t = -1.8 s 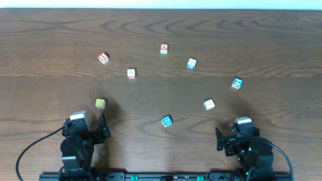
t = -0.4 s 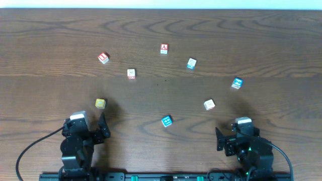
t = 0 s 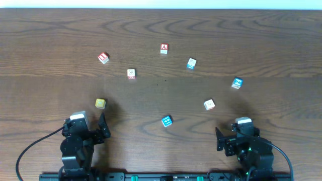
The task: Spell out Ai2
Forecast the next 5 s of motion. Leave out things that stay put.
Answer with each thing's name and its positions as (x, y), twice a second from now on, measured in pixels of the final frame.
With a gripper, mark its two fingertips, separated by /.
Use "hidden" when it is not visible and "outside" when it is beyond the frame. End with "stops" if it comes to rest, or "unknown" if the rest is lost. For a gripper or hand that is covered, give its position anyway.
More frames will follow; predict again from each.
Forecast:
left gripper: (80, 114)/(103, 112) (80, 110)/(102, 109) (78, 105)/(105, 104) (79, 96)/(106, 95) (82, 69)/(105, 70) (85, 39)/(106, 40) (87, 28)/(108, 26) (88, 34)/(109, 28) (88, 43)/(109, 30) (94, 63)/(116, 46) (97, 64)/(113, 51)

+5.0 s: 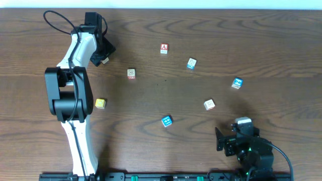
red letter I block: (103, 58) (104, 58) (104, 59) (108, 59) hidden hidden hidden hidden (166, 78) stops
left gripper: (97, 64)/(113, 51) (98, 63)/(111, 53) (99, 62)/(109, 54) (103, 62)/(113, 55) (146, 56)/(156, 58) (161, 68)/(171, 70) (161, 71)/(171, 73) (161, 74)/(171, 76) (160, 77)/(171, 78) (158, 77)/(173, 78) (158, 64)/(172, 66)

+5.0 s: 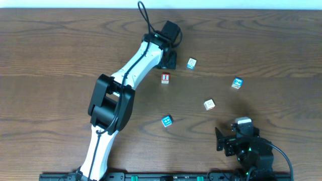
red letter A block: hidden hidden (164, 48) (164, 48) hidden hidden hidden hidden hidden (153, 56) hidden
left gripper: (158, 64)/(172, 66) (157, 53)/(172, 54) (155, 42)/(170, 43) (155, 46)/(170, 47) (157, 48)/(171, 49) (159, 50)/(170, 51) (159, 50)/(170, 51) (159, 50)/(169, 51) (158, 50)/(168, 51) (151, 54)/(162, 55) (146, 60)/(157, 62)

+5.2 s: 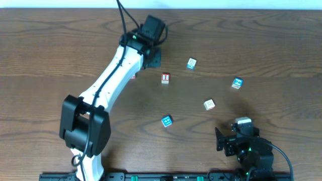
left gripper: (145, 62)/(155, 64) (150, 77)/(160, 79) (152, 79)/(163, 81) (152, 79)/(163, 81) (152, 80)/(163, 82) (152, 80)/(163, 82) (151, 80)/(164, 82) (148, 75)/(160, 77) (149, 85)/(161, 87) (152, 92)/(162, 94) (154, 89)/(163, 91)

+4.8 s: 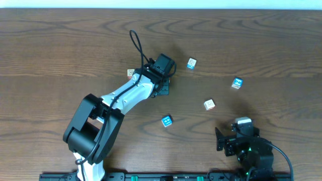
left gripper: (154, 90)/(164, 92) (153, 87)/(162, 89) (151, 83)/(160, 85) (148, 78)/(156, 79) (146, 78)/(154, 79) (146, 80)/(154, 81) (147, 80)/(155, 81) (148, 79)/(156, 80) (144, 74)/(153, 75) (140, 67)/(149, 69) (135, 61)/(145, 62)

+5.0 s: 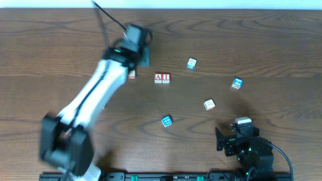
left gripper: (135, 61)/(145, 62) (100, 55)/(123, 55) (71, 51)/(104, 50) (71, 58)/(105, 57) (71, 58)/(105, 57) (71, 58)/(105, 57) (75, 52)/(108, 51) (82, 50)/(113, 50) stops
right gripper: (216, 127)/(240, 126) (216, 126)/(240, 125) (218, 121)/(244, 119) (228, 100)/(262, 94) (227, 101)/(257, 97) (232, 97)/(260, 97) (234, 68)/(261, 73) (226, 71)/(251, 83) (225, 80)/(249, 89) (229, 81)/(245, 87) (232, 82)/(242, 85)

